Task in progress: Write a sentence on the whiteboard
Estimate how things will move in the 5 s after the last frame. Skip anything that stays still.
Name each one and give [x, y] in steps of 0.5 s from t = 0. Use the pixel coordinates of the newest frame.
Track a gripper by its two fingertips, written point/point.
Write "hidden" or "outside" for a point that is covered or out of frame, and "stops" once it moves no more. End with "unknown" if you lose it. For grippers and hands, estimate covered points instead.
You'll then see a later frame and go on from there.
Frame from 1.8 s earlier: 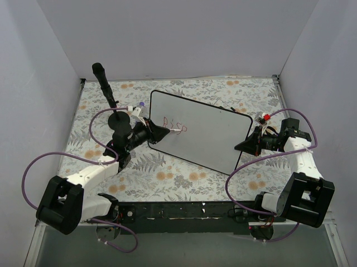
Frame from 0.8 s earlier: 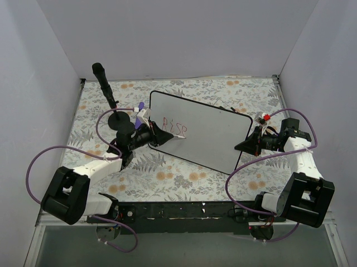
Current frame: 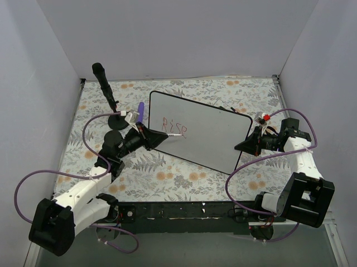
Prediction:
white marker with red tip: [170, 135] [172, 137] [175, 139] [179, 138] [180, 137] [178, 138] [175, 136] [176, 139] [181, 139] [186, 139] [191, 140]
robot's left gripper: [166, 134]/[167, 135] [167, 137]/[168, 138] [171, 139]/[172, 139] [176, 137]/[177, 137] [176, 136]/[177, 136] [175, 136]/[176, 136] [171, 136]/[172, 137] [173, 138]/[174, 138] [174, 139]/[175, 140] [181, 138]/[182, 138] [188, 140]/[189, 140]

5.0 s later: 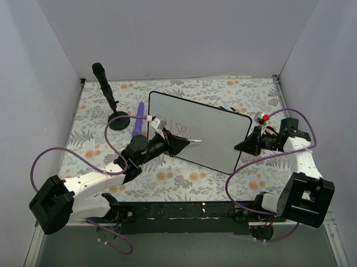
white marker with red tip: [192, 141] [185, 132] [183, 132] [185, 135] [185, 138] [184, 139] [188, 140] [190, 137] [191, 136] [189, 135] [187, 135]
robot's left gripper: [188, 140]/[189, 141] [180, 132]/[182, 132] [179, 131]/[180, 131] [182, 135]/[183, 136] [180, 139]/[181, 140] [180, 139]/[181, 140] [185, 141]/[187, 142] [187, 137]/[188, 138] [186, 135]/[188, 136] [185, 134]/[187, 135] [183, 134]/[184, 134]

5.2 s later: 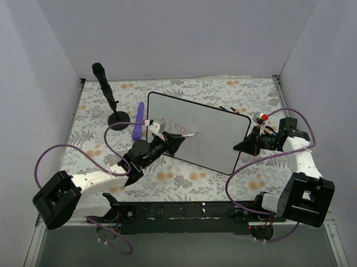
white marker with red tip: [186, 136] [187, 139] [188, 143] [190, 141] [187, 142] [187, 145] [188, 148] [191, 143] [193, 139] [195, 137] [195, 140]
robot's left gripper: [182, 135]/[184, 136] [182, 139]/[184, 140] [185, 143]/[186, 144] [187, 141]/[188, 142] [183, 139]/[184, 140] [181, 149]/[182, 150] [185, 147]/[186, 148] [188, 142]/[190, 143] [189, 139]/[190, 139] [192, 135]/[193, 136] [193, 139]/[194, 140]

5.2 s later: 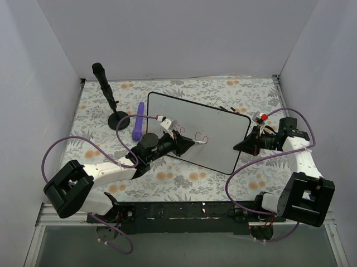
white marker with red tip: [196, 142] [194, 142] [193, 140] [192, 137] [190, 134] [185, 140] [188, 142] [192, 145] [195, 142] [199, 137] [199, 137]
robot's left gripper: [192, 140]/[194, 141] [191, 140]/[192, 141] [190, 138]/[191, 139] [190, 136]/[191, 137] [188, 130]/[189, 131] [179, 140]/[181, 141] [181, 148]/[182, 149] [186, 146]/[187, 147] [194, 140]/[195, 141] [195, 136]/[197, 137] [195, 135]/[196, 136]

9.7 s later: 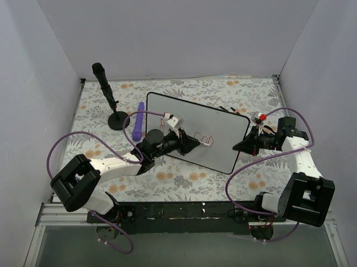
white marker with red tip: [201, 143] [200, 139] [200, 143] [200, 147] [201, 150] [207, 146] [209, 144] [209, 141] [210, 140] stops
robot's left gripper: [198, 141]/[199, 142] [197, 138]/[198, 139] [197, 141]/[198, 142] [200, 149]/[202, 150] [198, 149]/[199, 150] [205, 145]/[206, 146] [206, 143]/[208, 143] [206, 139]/[207, 140] [207, 137]/[208, 138] [207, 139]/[209, 140] [205, 135]/[206, 136]

